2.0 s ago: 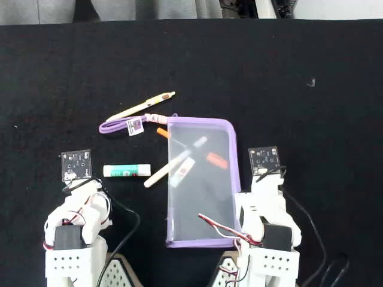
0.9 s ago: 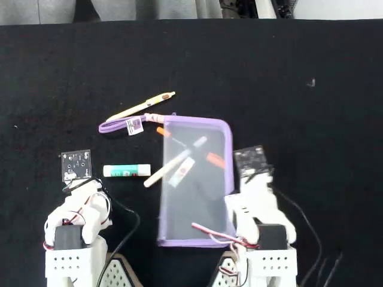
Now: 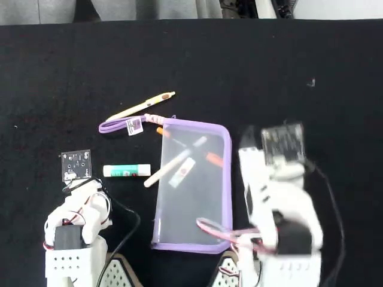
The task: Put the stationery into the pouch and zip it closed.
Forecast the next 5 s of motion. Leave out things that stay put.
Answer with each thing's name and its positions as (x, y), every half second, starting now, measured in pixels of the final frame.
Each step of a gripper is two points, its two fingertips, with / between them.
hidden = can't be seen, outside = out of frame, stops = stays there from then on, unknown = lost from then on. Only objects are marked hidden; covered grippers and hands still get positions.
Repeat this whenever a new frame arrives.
purple mesh zipper pouch: (194, 186) (194, 187) (182, 179) (184, 185) (189, 193) (193, 182) (187, 166) (182, 150) (179, 150) stops
left gripper: (83, 194)/(90, 194) (83, 194)/(90, 194) (83, 194)/(90, 194) (83, 194)/(90, 194) (83, 194)/(90, 194) (83, 194)/(90, 194) (83, 194)/(90, 194) (85, 194)/(92, 194) (98, 193)/(105, 194) (113, 173)/(130, 178) (129, 141)/(163, 152)
right gripper: (250, 127)/(262, 128) (169, 106)/(181, 98) (154, 118)/(165, 106) (147, 127)/(157, 112) (143, 126)/(148, 119) (149, 76)/(154, 70) (151, 47)/(158, 41) (155, 26)/(165, 19) (150, 28)/(160, 20) (146, 30)/(156, 23) (143, 34)/(152, 26)

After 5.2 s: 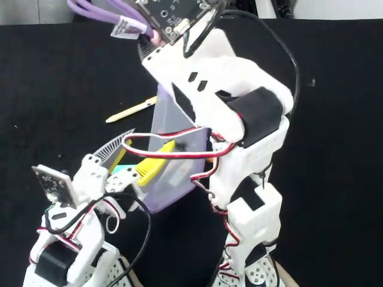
purple mesh zipper pouch: (177, 151) (173, 154) (168, 147) (151, 149) (136, 148) (115, 139) (104, 134) (91, 118) (80, 101) (104, 113) (117, 120)
left gripper: (135, 129)/(176, 141) (148, 116)/(185, 126) (157, 117)/(186, 123) (143, 127)/(153, 128) (127, 126)/(136, 125) (105, 118)/(113, 117) (94, 115)/(101, 113) (76, 107)/(84, 106) (60, 100)/(67, 100) (88, 117)/(96, 117) (106, 127)/(114, 128)
right gripper: (141, 35)/(151, 27) (136, 40)/(146, 32) (142, 43)/(153, 35) (160, 31)/(169, 24) (198, 17)/(206, 12) (242, 7)/(253, 3) (236, 1)/(258, 0) (203, 8)/(236, 0) (180, 26)/(221, 4) (186, 58)/(231, 23) (188, 82)/(234, 37)

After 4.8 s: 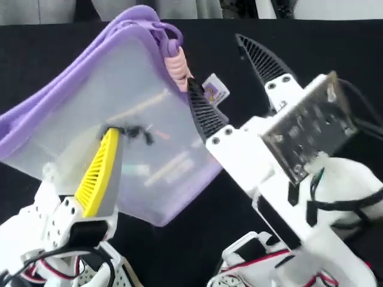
purple mesh zipper pouch: (118, 120) (117, 120) (112, 120) (112, 120) (113, 120) (115, 120) (116, 118) (118, 120) (121, 120) (124, 120) (147, 126)
left gripper: (105, 127)/(114, 128) (106, 127)/(114, 129) (105, 130)/(113, 132) (104, 130)/(112, 131) (105, 131)/(112, 132) (107, 131)/(114, 132) (109, 128)/(116, 130) (113, 130)/(120, 131) (117, 129)/(124, 130) (122, 127)/(129, 128) (150, 135)/(157, 137)
right gripper: (189, 78)/(236, 34) (187, 88)/(232, 42) (186, 93)/(225, 45) (191, 106)/(224, 63) (198, 98)/(233, 54) (194, 87)/(233, 42) (193, 74)/(221, 38) (198, 69)/(213, 45) (190, 84)/(209, 54) (182, 100)/(205, 63) (251, 72)/(267, 51)

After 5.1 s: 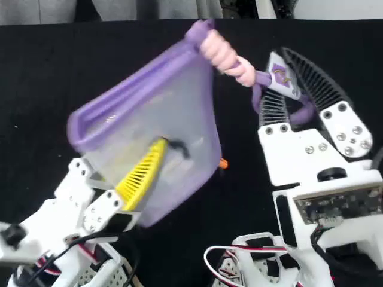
purple mesh zipper pouch: (153, 127) (199, 187) (196, 166) (227, 203) (252, 204) (254, 209) (252, 209) (250, 208) (251, 209) stops
left gripper: (157, 137)/(164, 139) (107, 157)/(141, 182) (71, 182)/(111, 212) (78, 157)/(117, 174) (104, 147)/(135, 157) (114, 147)/(142, 155) (126, 133)/(153, 138) (138, 119)/(165, 120) (142, 125)/(166, 117) (146, 139)/(168, 124) (153, 145)/(172, 128)
right gripper: (269, 65)/(283, 48) (291, 48)/(300, 46) (321, 41)/(332, 39) (315, 18)/(326, 15) (308, 56)/(318, 53) (299, 51)/(307, 49) (287, 49)/(295, 47) (276, 47)/(284, 45) (269, 48)/(276, 46) (263, 46)/(270, 44) (262, 45)/(269, 44)

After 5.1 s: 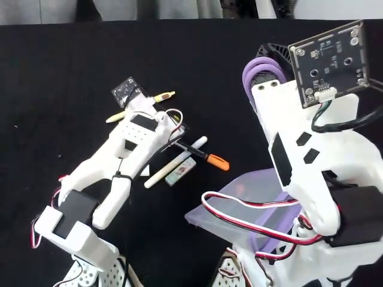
purple mesh zipper pouch: (253, 210) (253, 210) (253, 210) (248, 206) (236, 196) (232, 191) (232, 190) (234, 191) (236, 193) (245, 193) (244, 190)
orange and black marker: (193, 151) (192, 152) (184, 158) (150, 136) (106, 90) (120, 131) (172, 145) (187, 150) (202, 155) (247, 182) (247, 181)
left gripper: (154, 145)/(173, 129) (156, 142)/(169, 130) (157, 138)/(163, 133) (121, 107)/(127, 102) (59, 58)/(66, 52) (74, 97)/(88, 91) (138, 112)/(154, 113) (159, 119)/(178, 127) (181, 126)/(202, 142) (242, 149)/(259, 166) (236, 146)/(254, 165)
right gripper: (262, 45)/(269, 44) (262, 45)/(269, 44) (262, 45)/(269, 44) (246, 38)/(253, 36) (212, 22)/(219, 20) (210, 11)/(218, 9) (209, 8)/(217, 5) (209, 7)/(217, 5) (209, 7)/(217, 5) (237, 0)/(245, 0) (236, 0)/(244, 0)

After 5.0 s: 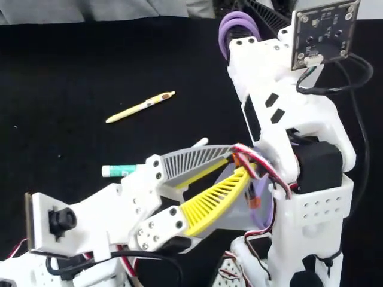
purple mesh zipper pouch: (244, 190) (242, 190) (247, 188) (236, 181) (196, 162) (183, 160) (183, 160) (190, 162) (183, 160) stops
orange and black marker: (247, 181) (254, 191) (257, 197) (228, 177) (142, 139) (102, 128) (137, 129) (180, 172) (185, 196) stops
left gripper: (236, 146)/(254, 165) (244, 160)/(262, 179) (248, 171)/(264, 188) (216, 153)/(232, 168) (116, 121)/(135, 127) (57, 114)/(76, 111) (103, 104)/(118, 103) (158, 137)/(181, 149) (110, 133)/(143, 154) (75, 64)/(110, 62) (111, 81)/(141, 77)
right gripper: (236, 0)/(244, 0) (229, 1)/(237, 0) (239, 0)/(247, 0) (238, 0)/(248, 0) (224, 0)/(235, 0) (212, 1)/(222, 0) (217, 4)/(227, 1) (251, 2)/(260, 0) (251, 2)/(260, 0) (251, 2)/(260, 0) (254, 1)/(263, 0)

